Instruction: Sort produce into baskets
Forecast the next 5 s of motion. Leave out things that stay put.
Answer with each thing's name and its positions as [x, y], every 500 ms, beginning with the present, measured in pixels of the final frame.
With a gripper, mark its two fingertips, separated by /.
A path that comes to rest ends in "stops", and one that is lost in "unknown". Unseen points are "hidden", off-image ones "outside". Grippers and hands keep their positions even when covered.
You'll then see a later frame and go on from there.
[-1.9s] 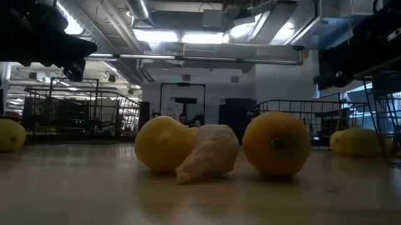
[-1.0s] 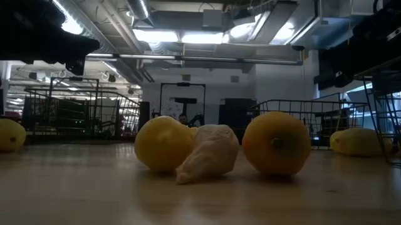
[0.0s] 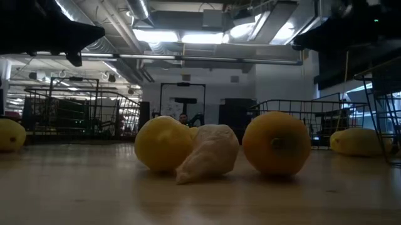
long dark green vegetable: hidden hidden hidden hidden hidden hidden hidden [186, 113] [209, 87] [248, 70] [272, 87]
robot's left gripper: [105, 32]/[105, 32] [105, 33]/[105, 33] [107, 44]/[107, 44] stops
robot's right gripper: [291, 42]/[291, 43] [251, 33]/[251, 34] [229, 46]/[229, 47] [212, 88]/[213, 90] [193, 111]/[197, 112] [199, 137]/[202, 136] [195, 149]/[196, 147] [197, 135]/[198, 134] [228, 85]/[228, 86] [266, 69]/[267, 69] [291, 88]/[294, 89]

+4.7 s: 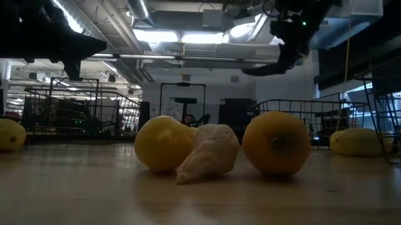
long dark green vegetable: [264, 71] [277, 98] [284, 114] hidden hidden hidden hidden hidden hidden hidden hidden
robot's right gripper: [278, 72]/[280, 73] [294, 97]/[298, 98] [297, 120]/[302, 120] [298, 129]/[303, 129] [297, 129]/[305, 129] [288, 111]/[298, 112] [244, 75]/[250, 79] [211, 42]/[215, 50] [184, 68]/[190, 82] [174, 119]/[182, 123] [171, 139]/[178, 139]

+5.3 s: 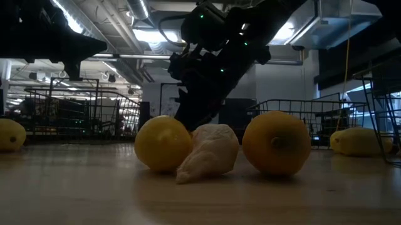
orange citrus fruit: [174, 137] [164, 122] [162, 32] [158, 16] [156, 6] [157, 2] [151, 9] [133, 31] [117, 65] [107, 96] [100, 115]
robot's left gripper: [107, 46]/[107, 46] [108, 50]/[104, 36] [111, 34]/[103, 16] [127, 5]/outside [149, 10]/outside [160, 5]/outside [154, 4]/outside [128, 36]/[135, 29] [108, 63]/[119, 62] [105, 95]/[116, 95] [99, 115]/[108, 119]
robot's right gripper: [170, 138]/[176, 139] [163, 116]/[169, 119] [161, 25]/[167, 34] [157, 12]/[164, 23] outside/[160, 8] outside/[160, 7] outside/[186, 0] [213, 45]/[216, 54] [214, 72]/[219, 76] stops

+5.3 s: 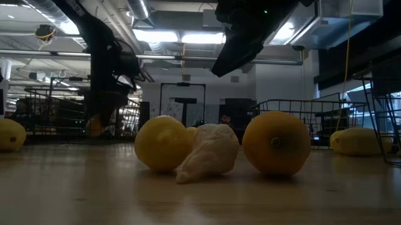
robot's left gripper: [97, 124]/[105, 128] [91, 127]/[100, 132] [95, 128]/[104, 132] [89, 124]/[101, 130] [99, 93]/[112, 95] [109, 77]/[121, 74] [113, 75]/[124, 70] stops
robot's right gripper: [214, 73]/[219, 76] [214, 73]/[219, 76] [214, 73]/[219, 76] [214, 73]/[219, 76] [212, 71]/[217, 75] [202, 62]/[207, 69] [191, 90]/[200, 96] [189, 117]/[201, 119] [184, 130]/[201, 133] [200, 138]/[215, 139] [213, 143]/[221, 142]

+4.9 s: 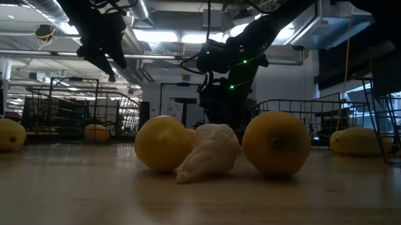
yellow lemon: hidden [202, 99] [186, 61] [178, 44] [175, 41] [165, 39] [128, 43] [91, 69] [91, 94] [90, 117] [89, 127]
robot's left gripper: [114, 75]/[125, 68] [130, 63]/[138, 50] [151, 49]/[160, 25] [169, 56]/[181, 33] [175, 49]/[184, 29] [174, 43]/[179, 28] [122, 51]/[129, 44] [90, 75]/[100, 76] [91, 100]/[99, 102] [88, 122]/[96, 123] [86, 131]/[95, 133]
robot's right gripper: [211, 143]/[222, 142] [202, 112]/[208, 113] [179, 62]/[186, 61] [173, 49]/[180, 47] [171, 44]/[178, 43] [167, 38]/[177, 39] [182, 61]/[195, 63] [179, 96]/[192, 95] [179, 105]/[191, 105] stops

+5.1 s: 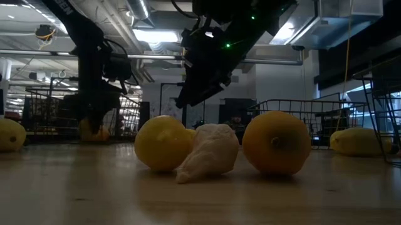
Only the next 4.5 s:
yellow lemon: [88, 128] [68, 132] stops
robot's left gripper: [86, 130]/[96, 133] [86, 120]/[96, 123] [109, 80]/[118, 73] [140, 56]/[142, 40] [153, 97]/[154, 94] [151, 126]/[151, 133] [153, 139]/[152, 147] [151, 147]/[150, 151] [158, 128]/[157, 129] [168, 77]/[167, 74]
robot's right gripper: [179, 106]/[192, 105] [180, 106]/[192, 105] [179, 105]/[191, 105] [177, 103]/[190, 103] [190, 110]/[200, 108] [192, 111]/[202, 109] [192, 112]/[202, 109] [187, 107]/[197, 108] [179, 101]/[190, 103] [178, 66]/[183, 72]

